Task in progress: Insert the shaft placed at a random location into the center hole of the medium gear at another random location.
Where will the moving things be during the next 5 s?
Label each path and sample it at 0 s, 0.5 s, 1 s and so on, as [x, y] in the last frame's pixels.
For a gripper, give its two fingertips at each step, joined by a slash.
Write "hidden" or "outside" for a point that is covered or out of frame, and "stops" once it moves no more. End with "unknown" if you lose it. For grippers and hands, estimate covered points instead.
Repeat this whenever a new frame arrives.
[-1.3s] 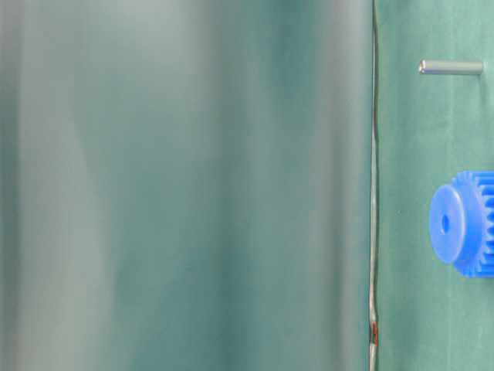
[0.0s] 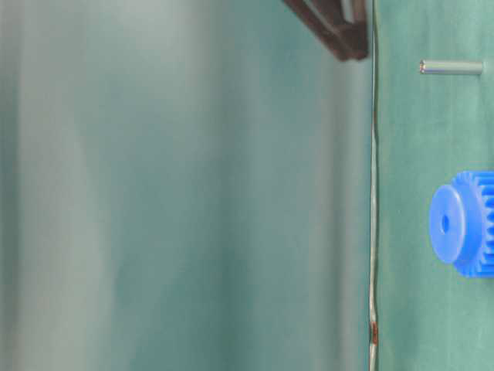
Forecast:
metal shaft: [452, 67] [452, 67] [452, 67] [451, 67] [401, 73] [347, 67] [349, 84] [355, 132] [363, 202] [366, 228] [390, 227]
black robot gripper: [360, 56]/[344, 57] [391, 65]/[378, 65] [421, 74]/[412, 73] [432, 77]/[425, 77] [380, 82]/[374, 80] [327, 77]/[322, 75] [329, 94]/[324, 92] [334, 142]/[329, 139] [341, 213]/[336, 210] [344, 240]/[339, 237] [367, 240]/[362, 237]

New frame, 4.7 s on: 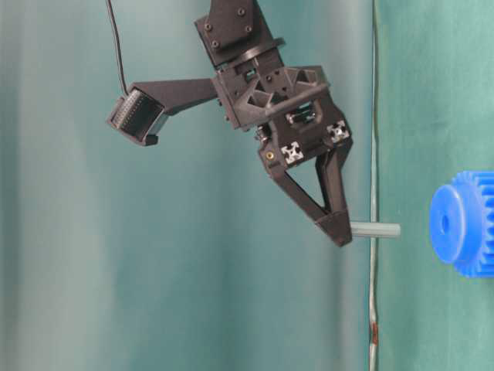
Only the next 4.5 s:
metal shaft: [367, 230] [404, 226] [444, 223] [464, 222] stops
black robot gripper: [345, 242]/[340, 238] [380, 240]/[375, 236] [421, 237]/[415, 233] [441, 235]/[434, 231] [443, 236]/[433, 230] [437, 238]/[416, 225] [378, 235]/[354, 220] [320, 172]/[307, 162] [298, 95]/[288, 97] [296, 88]/[289, 90]

